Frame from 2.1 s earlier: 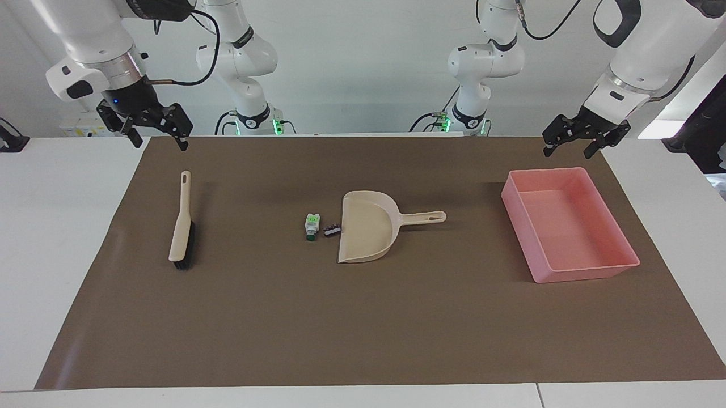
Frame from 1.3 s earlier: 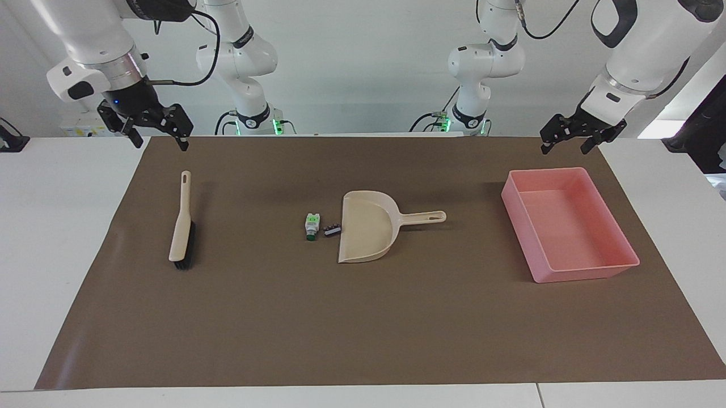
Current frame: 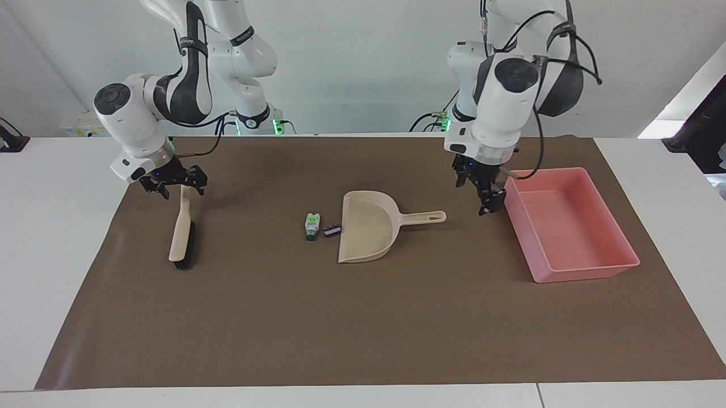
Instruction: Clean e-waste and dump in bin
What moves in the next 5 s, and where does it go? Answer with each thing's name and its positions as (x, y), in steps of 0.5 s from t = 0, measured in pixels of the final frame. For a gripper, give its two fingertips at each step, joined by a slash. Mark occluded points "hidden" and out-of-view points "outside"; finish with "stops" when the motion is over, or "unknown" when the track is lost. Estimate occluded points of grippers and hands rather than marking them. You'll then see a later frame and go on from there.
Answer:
beige hand brush: (183, 226) (183, 226) (183, 226) (183, 226) (192, 224) (249, 222) (278, 210) (286, 205) (291, 210) (316, 211) (358, 201)
beige dustpan: (375, 226) (375, 226) (375, 226) (375, 226) (375, 226) (375, 226) (377, 227) (386, 225) (390, 220) (386, 222) (383, 221)
green and grey push-button switch: (312, 226) (312, 226) (312, 226) (312, 226) (312, 226) (312, 226) (312, 226) (312, 226) (313, 225) (331, 221) (379, 205)
black cylindrical capacitor: (332, 230) (332, 230) (332, 230) (332, 230) (332, 230) (332, 230) (330, 233) (329, 236) (329, 236) (338, 237) (366, 245)
robot's left gripper: (463, 186)/(486, 211) (422, 204)/(434, 229) (409, 206)/(418, 231) (404, 206)/(412, 231) (403, 207)/(411, 230) (404, 208)/(411, 230) (408, 217)/(411, 226) (418, 212)/(421, 221) (422, 206)/(425, 214) (420, 208)/(422, 217) (417, 207)/(419, 216)
robot's right gripper: (168, 197)/(200, 194) (170, 200)/(201, 197) (172, 202)/(199, 199) (183, 203)/(191, 202) (190, 198)/(198, 198) (248, 196)/(257, 196) (273, 183)/(281, 183) (279, 180)/(287, 180) (283, 185)/(291, 185) (305, 188)/(312, 186) (347, 175)/(354, 172)

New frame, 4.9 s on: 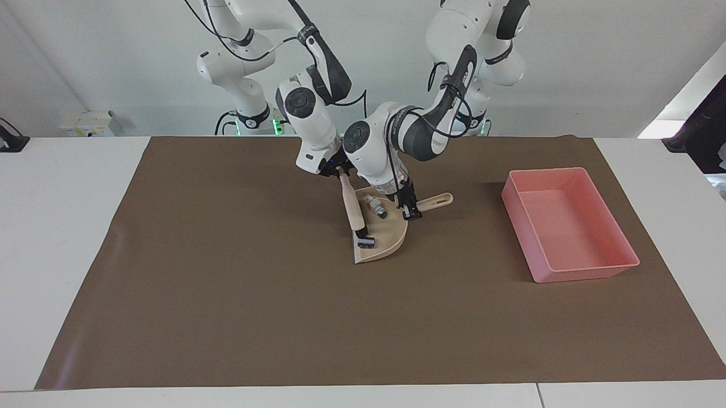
beige hand brush: (353, 203) (363, 198) (356, 196) (323, 179) (248, 192) (198, 215) (192, 224) (195, 224) (190, 222) (185, 219) (186, 218)
beige dustpan: (383, 221) (382, 221) (378, 221) (379, 217) (405, 209) (465, 204) (530, 201) (593, 198) (628, 192) (615, 194) (619, 190)
green and grey push-button switch: (375, 206) (384, 204) (382, 204) (382, 201) (407, 194) (464, 188) (525, 184) (580, 179) (618, 171) (609, 174) (599, 174)
black cylindrical capacitor: (365, 243) (363, 248) (357, 247) (358, 242) (403, 227) (478, 216) (546, 212) (610, 206) (646, 197) (607, 201) hidden
robot's left gripper: (417, 207)/(419, 216) (414, 210)/(414, 219) (410, 212)/(411, 221) (412, 214)/(413, 223) (435, 209)/(437, 218) (506, 200)/(508, 211) (569, 196)/(574, 206) (634, 183)/(643, 193) (674, 171)/(683, 181) (663, 173)/(669, 184) (669, 160)/(675, 171)
robot's right gripper: (340, 178)/(347, 175) (358, 173)/(365, 170) (342, 174)/(349, 171) (318, 150)/(326, 147) (239, 162)/(248, 162) (196, 193)/(205, 193) (192, 196)/(201, 196) (195, 198)/(203, 198) (193, 196)/(201, 196) (186, 194)/(194, 193) (186, 194)/(195, 193)

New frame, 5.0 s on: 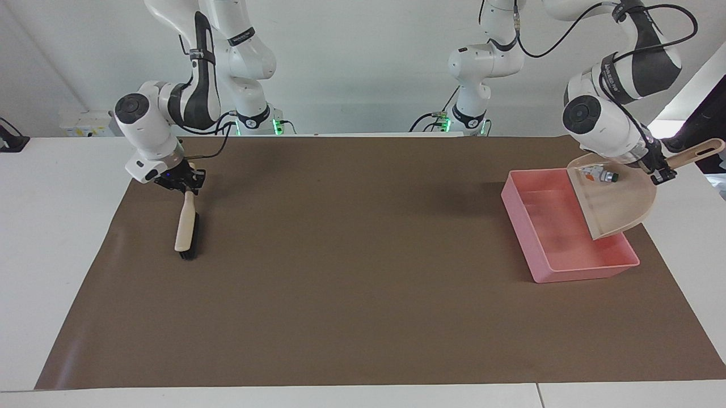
beige dustpan: (619, 190) (618, 180) (604, 176) (513, 195) (434, 209) (395, 221) (384, 227) stops
green and grey push-button switch: (600, 173) (530, 193) stops
black cylindrical capacitor: hidden (549, 233) (587, 252) (598, 257) stops
robot's left gripper: (669, 160)/(675, 171) (669, 145)/(675, 156) (656, 146)/(662, 157) (559, 182)/(561, 193) (466, 202)/(467, 212) (427, 215)/(427, 224) (419, 219)/(419, 229) (416, 220)/(416, 231) (414, 205)/(418, 232) (451, 189)/(476, 206) (482, 195)/(517, 199)
robot's right gripper: (186, 194)/(195, 193) (186, 194)/(195, 194) (168, 192)/(200, 191) (145, 174)/(184, 176) (133, 130)/(175, 134) (131, 135)/(170, 140) (141, 134)/(184, 138) stops

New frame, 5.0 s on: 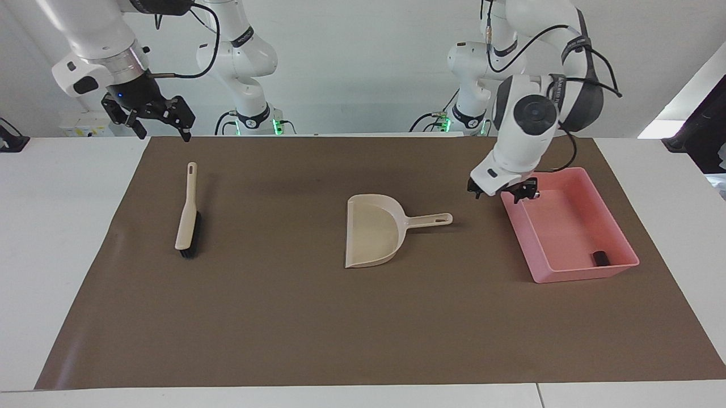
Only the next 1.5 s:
robot's left gripper: (481, 195)/(517, 199) (537, 180)/(575, 179) (560, 160)/(597, 157) (561, 138)/(599, 138)

